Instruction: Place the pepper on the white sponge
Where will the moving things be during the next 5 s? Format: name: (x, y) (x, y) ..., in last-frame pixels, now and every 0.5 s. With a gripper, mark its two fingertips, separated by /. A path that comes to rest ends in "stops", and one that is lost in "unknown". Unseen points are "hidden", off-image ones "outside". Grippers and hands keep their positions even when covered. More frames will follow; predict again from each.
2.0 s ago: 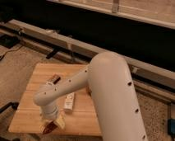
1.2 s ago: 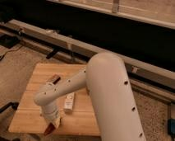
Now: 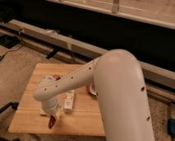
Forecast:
dark red pepper: (52, 122) (51, 114) (48, 108) (44, 108) (44, 109) (45, 111) (45, 111) (45, 111) (44, 111) (37, 110) (31, 110)
robot's right gripper: (53, 121)/(52, 121) (54, 112)/(53, 112) (49, 106)/(48, 106) (44, 107)/(43, 107) (44, 109)/(43, 109) (45, 110)/(44, 110) (46, 110)/(44, 110) (50, 111)/(39, 111) (54, 110)/(34, 111) stops

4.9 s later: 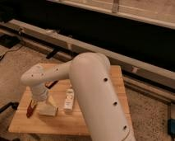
dark red pepper: (31, 110) (31, 110) (31, 109) (31, 109) (30, 110) (31, 110) (33, 110) (25, 102) (24, 100) stops
robot's right gripper: (54, 110)/(34, 111) (51, 111)/(31, 112) (46, 110)/(25, 113) (42, 108)/(22, 111) (37, 109)/(25, 111) (32, 110)/(30, 110) (33, 110)/(31, 110) (36, 108)/(35, 108) (40, 109)/(34, 109) (43, 105)/(25, 108) (39, 100)/(19, 105)

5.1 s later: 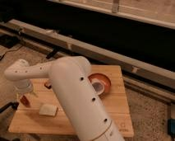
dark red pepper: (24, 100) (24, 100) (24, 99) (24, 99) (24, 99) (21, 100) (22, 101) (31, 103) (41, 107) (45, 109) (46, 110)
robot's right gripper: (38, 99)/(17, 105) (32, 98)/(10, 106) (28, 99)/(7, 108) (27, 99)/(7, 108) (28, 100)/(8, 108) (24, 102)/(15, 106) (22, 104)/(21, 104) (30, 105)/(29, 105) (41, 108)/(39, 109) (46, 110)/(44, 111) (46, 111)/(45, 112)

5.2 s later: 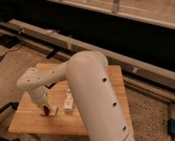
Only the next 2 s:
dark red pepper: (46, 110) (45, 111) (44, 111) (42, 112) (40, 113)
robot's right gripper: (46, 112)/(45, 112) (51, 111)/(39, 114) (54, 110)/(34, 116) stops

